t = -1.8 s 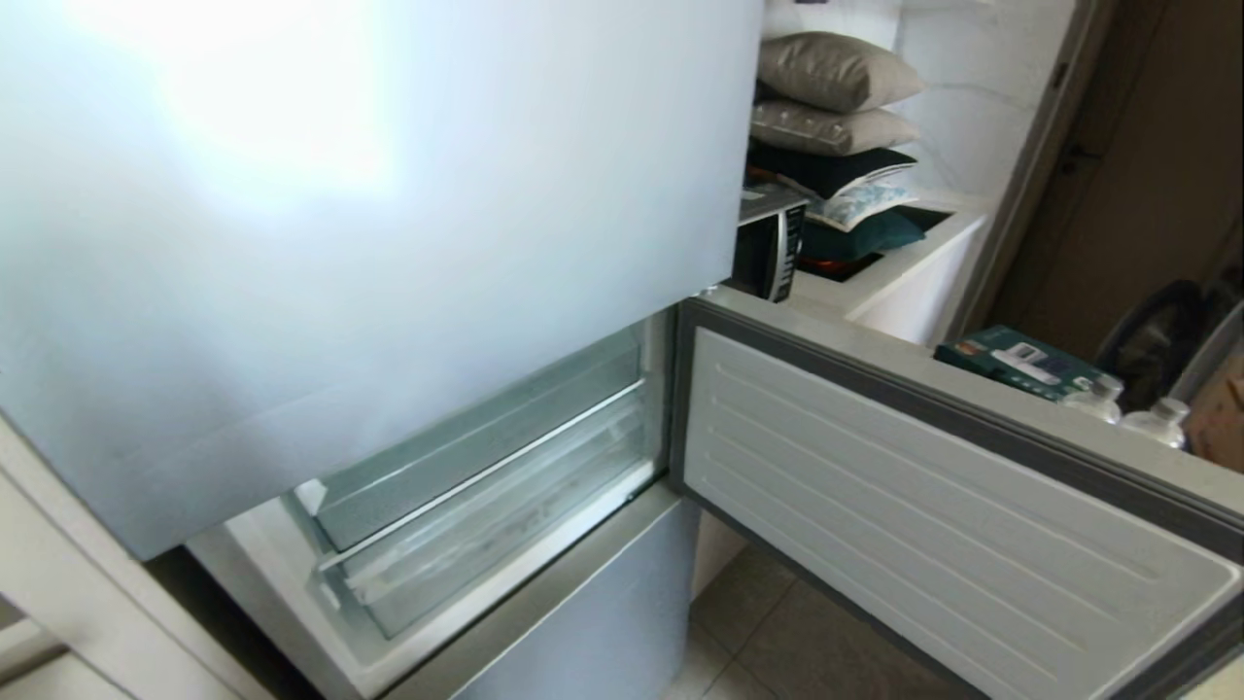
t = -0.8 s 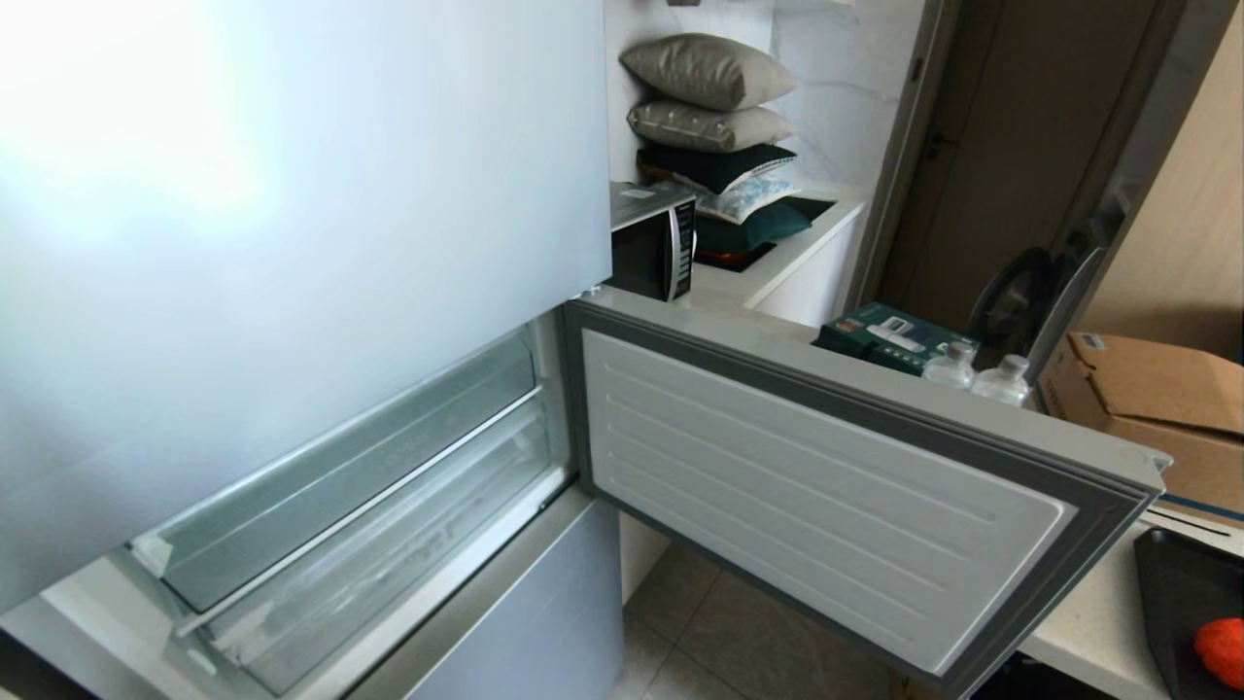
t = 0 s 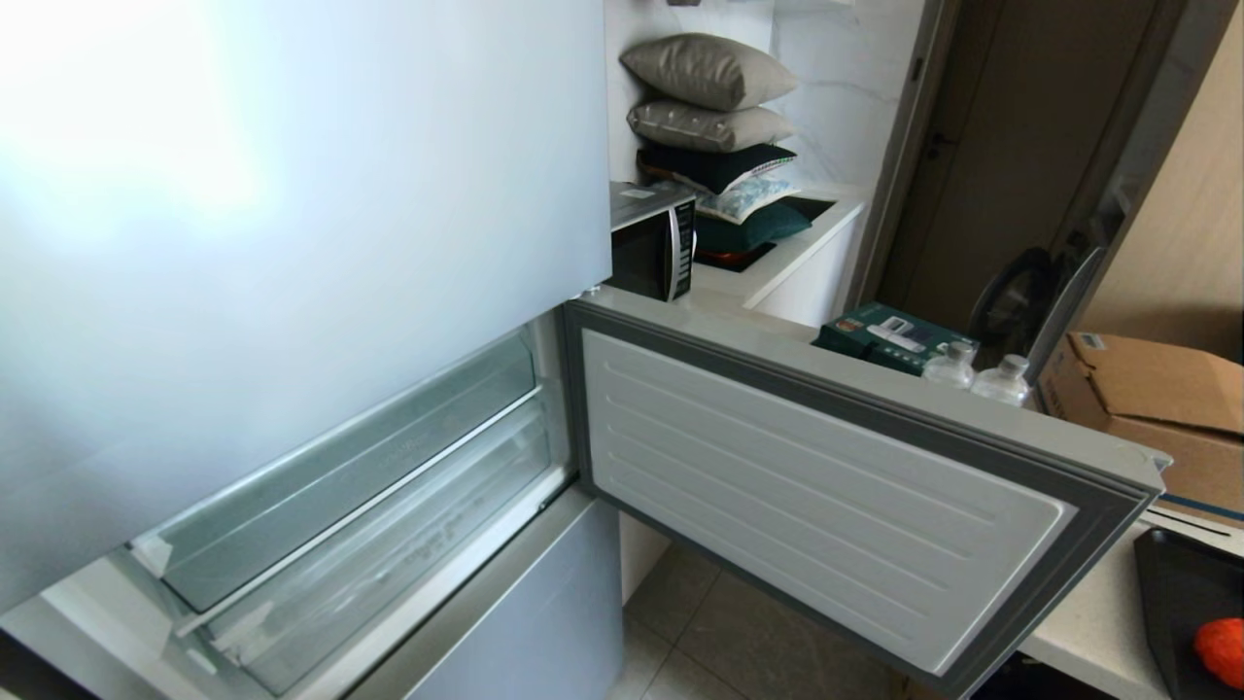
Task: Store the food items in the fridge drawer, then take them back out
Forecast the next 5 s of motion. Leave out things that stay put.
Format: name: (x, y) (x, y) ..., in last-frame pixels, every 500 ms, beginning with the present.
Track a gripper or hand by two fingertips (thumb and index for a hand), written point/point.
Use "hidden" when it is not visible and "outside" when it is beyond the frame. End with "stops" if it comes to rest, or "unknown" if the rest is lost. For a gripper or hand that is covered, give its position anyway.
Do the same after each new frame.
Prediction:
silver fridge compartment door: (844, 488) (844, 489) (849, 494) (828, 464) (811, 433) stops
brown cardboard box: (1157, 420) (1157, 420) (1161, 422) (1146, 408) (1127, 394) stops

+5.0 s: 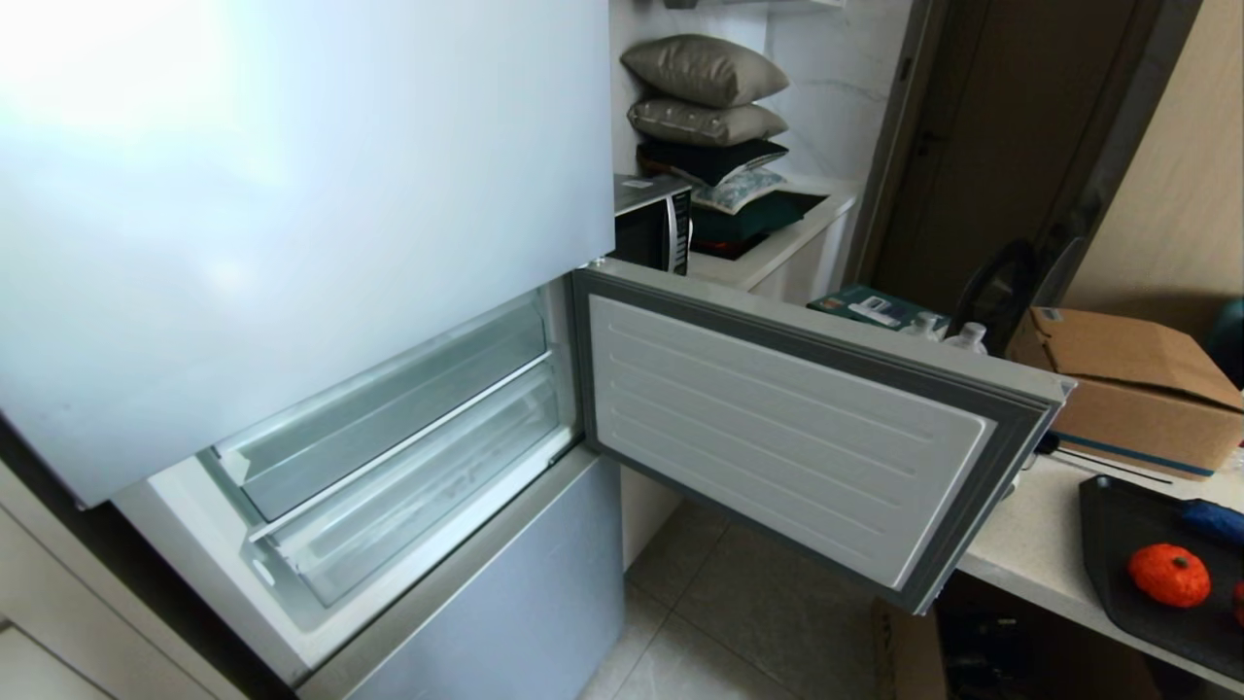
silver fridge compartment door: (809, 430) (809, 430) (809, 430) (809, 430) (809, 430) (809, 430) (807, 437) (800, 455) (777, 492) (716, 523) (652, 528)
black robot gripper: outside outside (1191, 447)/(1195, 441) (1115, 414)/(1119, 408) (1069, 411)/(1073, 405) (1034, 411)/(1038, 406) (1019, 430)/(1023, 424) (1009, 466)/(1013, 460) (987, 541)/(991, 535) (886, 561)/(889, 553) (736, 516)/(740, 508)
human hand on the left: outside outside (1038, 294)/(1028, 297) (937, 285)/(924, 289) (819, 279)/(799, 275) (795, 283)/(777, 274) (833, 287)/(821, 281) (865, 293)/(855, 289) (838, 286)/(822, 276) (845, 293)/(833, 291) (844, 290)/(832, 288)
human hand on the right: outside outside (1175, 349)/(1182, 368) (1052, 329)/(1048, 346) (1006, 330)/(1009, 349) (1013, 286)/(1014, 304) (1005, 290)/(1005, 306) (999, 302)/(999, 318) (991, 307)/(993, 323) (1013, 315)/(1017, 328) (1009, 313)/(1015, 329)

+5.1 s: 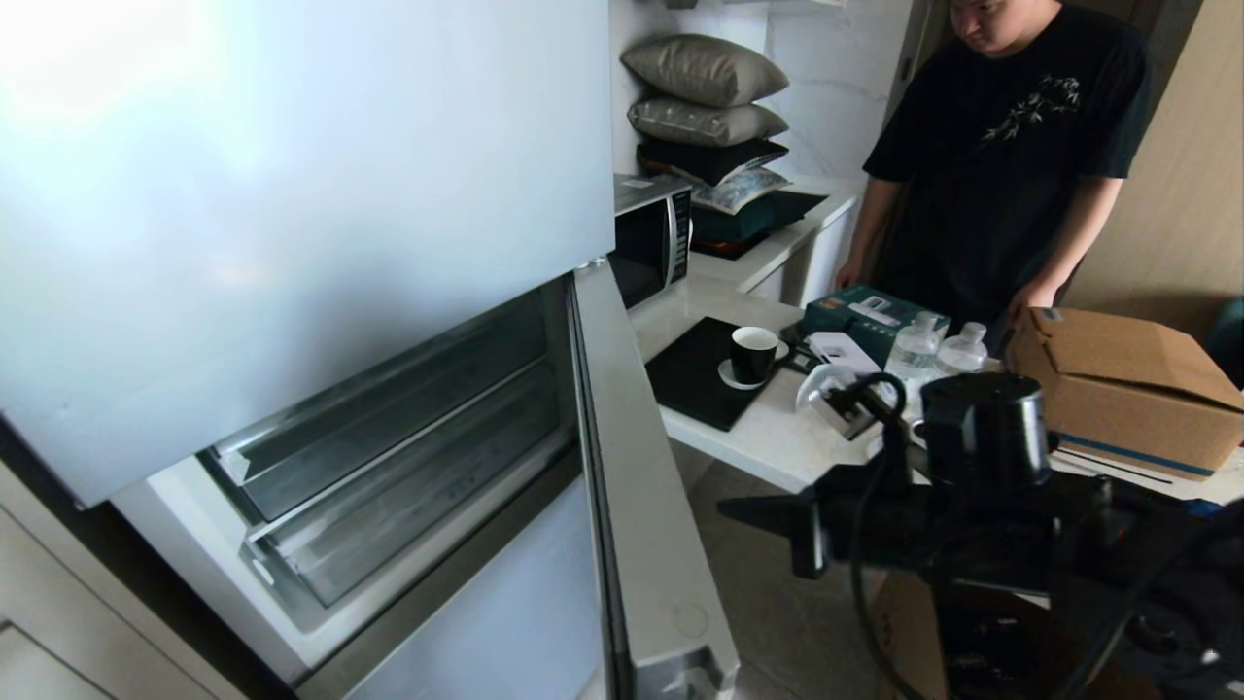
silver fridge compartment door: (643, 529) (522, 532) (429, 523) (406, 510) (388, 497) stops
black robot gripper: (715, 509)/(719, 502) (564, 448)/(566, 442) (491, 430)/(493, 424) (470, 432)/(472, 426) (461, 434)/(463, 428) (485, 446)/(488, 438) (647, 412)/(653, 402) outside outside outside outside
human hand on the left: (844, 290)/(832, 288) (868, 292)/(856, 293) (883, 294)/(869, 292) (888, 295)/(874, 293) (884, 289)/(871, 289) (868, 260)/(855, 263) outside outside outside (851, 249)/(840, 253) (849, 264)/(840, 268)
human hand on the right: (1009, 313)/(1015, 329) (1055, 310)/(1070, 328) (1132, 322)/(1165, 343) (1164, 327)/(1187, 350) (1157, 322)/(1183, 344) (1044, 292)/(1069, 308) (919, 261)/(925, 274) (950, 263)/(956, 273) (968, 264)/(974, 272) outside outside

